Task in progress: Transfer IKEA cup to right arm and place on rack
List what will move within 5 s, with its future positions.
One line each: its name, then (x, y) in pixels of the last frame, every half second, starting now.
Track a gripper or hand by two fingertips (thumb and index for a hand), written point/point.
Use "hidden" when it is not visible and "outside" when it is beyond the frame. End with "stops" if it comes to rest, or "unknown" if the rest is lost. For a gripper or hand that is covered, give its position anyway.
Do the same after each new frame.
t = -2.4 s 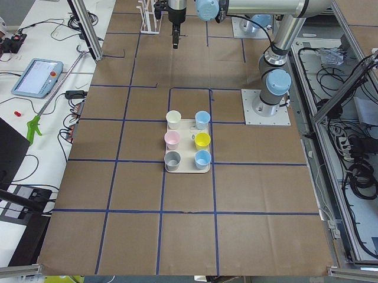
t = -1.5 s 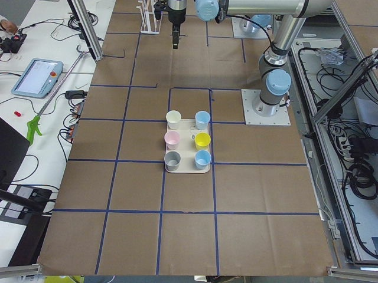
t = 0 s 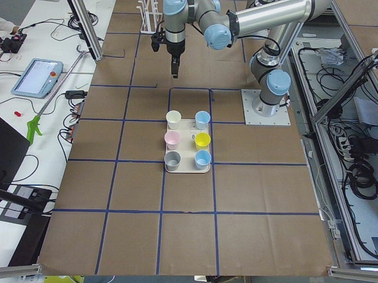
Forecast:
cream plastic cup: (174, 119) (174, 119) (174, 119) (174, 119) (174, 119) (174, 119) (174, 120) (173, 120) (167, 109) (161, 90) (157, 62)
human hand: (15, 30)/(18, 29) (17, 29)/(19, 29) (18, 27)/(19, 28) (18, 27)/(20, 28) (18, 27)/(20, 28) (18, 27)/(20, 28) (18, 27)/(19, 28) (18, 28)/(19, 28) (11, 30)/(14, 30) (7, 31)/(10, 31) outside
robot's left gripper: (176, 77)/(178, 64) (175, 91)/(177, 77) (172, 104)/(174, 91) (173, 112)/(175, 98) (175, 117)/(176, 104) (174, 121)/(175, 107) (175, 121)/(176, 109) (174, 115)/(174, 114) (171, 104)/(171, 103) (161, 88)/(161, 88) (154, 61)/(154, 61)
robot's right gripper: (190, 0)/outside (190, 1)/outside (190, 0)/outside (190, 0)/outside (190, 1)/outside (187, 3)/outside (181, 9)/(180, 5) (174, 5)/(176, 8) outside/(180, 9) outside/(186, 11) outside/(187, 8)

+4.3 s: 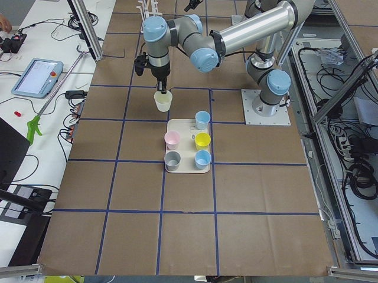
cream plastic cup: (163, 100) (158, 72) (154, 43) (157, 28) (165, 21) (171, 18) (172, 18) stops
robot's left gripper: (165, 94)/(165, 93) (156, 72)/(156, 71) (153, 38)/(153, 37) (159, 16)/(159, 15) (170, 16)/(170, 16) (178, 14)/(178, 14) (181, 17)/(181, 16) stops
robot's right gripper: outside/(185, 11) outside/(187, 9) outside/(187, 9) outside/(186, 10) outside/(185, 9) outside/(185, 11) (173, 2)/(180, 16) (169, 6)/(176, 20) (167, 10)/(174, 24) (167, 13)/(175, 27) (167, 15)/(174, 27)

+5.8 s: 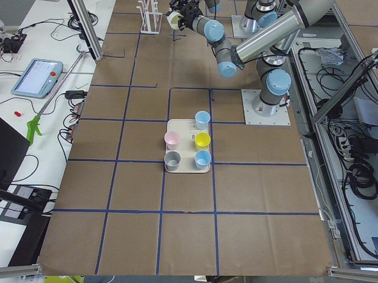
cream plastic cup: (174, 20) (167, 15) (161, 10) (154, 6) (148, 4) (142, 1) (140, 1) (140, 3) (140, 4) (139, 8) (139, 12)
robot's left gripper: (180, 16)/(182, 15) (176, 22)/(187, 10) (168, 31)/(178, 17) (157, 46)/(162, 29) (156, 49)/(156, 34) (173, 47)/(171, 34) (186, 49)/(185, 36) (197, 65)/(198, 52) (209, 89)/(209, 76) (208, 100)/(208, 86) (203, 112)/(203, 99)
robot's right gripper: (168, 17)/(173, 27) (166, 16)/(172, 26) (157, 10)/(162, 19) outside/(149, 5) outside outside outside (133, 1)/outside (134, 4)/outside (135, 3)/outside outside

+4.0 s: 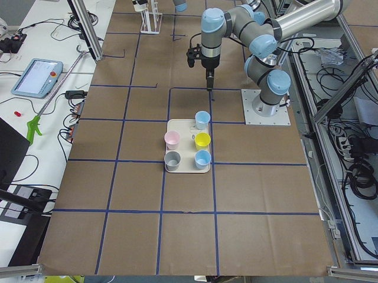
cream plastic cup: (140, 4) (139, 8) (139, 13) stops
light blue plastic cup: (202, 120) (202, 120) (202, 120) (202, 120) (202, 120) (202, 120) (196, 117) (184, 101) (166, 67) (148, 35) (150, 25)
robot's left gripper: (209, 90)/(209, 76) (208, 101)/(208, 87) (203, 112)/(203, 99) (202, 117)/(202, 104) (204, 119)/(203, 106) (206, 119)/(205, 112) (200, 114)/(200, 114) (187, 101)/(187, 101) (162, 71)/(163, 71) (152, 29)/(152, 29) (149, 13)/(149, 12)
robot's right gripper: (134, 4)/outside (135, 3)/outside outside outside outside outside outside outside/(165, 0) stops

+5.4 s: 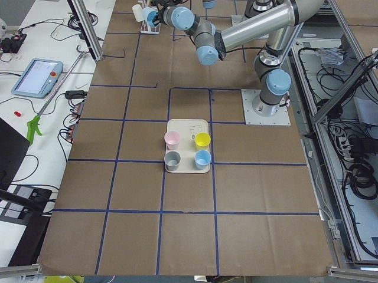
light blue plastic cup: (151, 17) (158, 14) (159, 14) (160, 15) (161, 15) (161, 15) (161, 15) (161, 14) hidden hidden hidden
robot's left gripper: (158, 15)/(158, 15) (166, 12)/(166, 12) (167, 13)/(167, 12) (169, 13)/(169, 13) (169, 13)/(169, 13) (169, 13)/(169, 13) (168, 13)/(169, 12) (164, 16)/(171, 10) (157, 24)/(168, 11) (149, 38)/(157, 22) (146, 47)/(148, 31)
robot's right gripper: outside/(164, 3) outside/(166, 9) (163, 1)/(169, 16) (161, 0)/(167, 15) (156, 5)/(162, 20) (154, 7)/(160, 21) (154, 10)/(159, 21) (154, 10)/(159, 20) (152, 8)/(157, 18) outside/(147, 3) outside

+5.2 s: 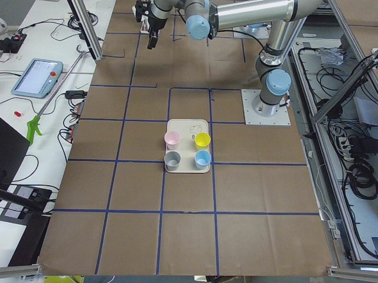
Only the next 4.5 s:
robot's left gripper: (150, 49)/(151, 34) (170, 45)/(169, 32) (179, 45)/(179, 34) (178, 48)/(178, 37) stops

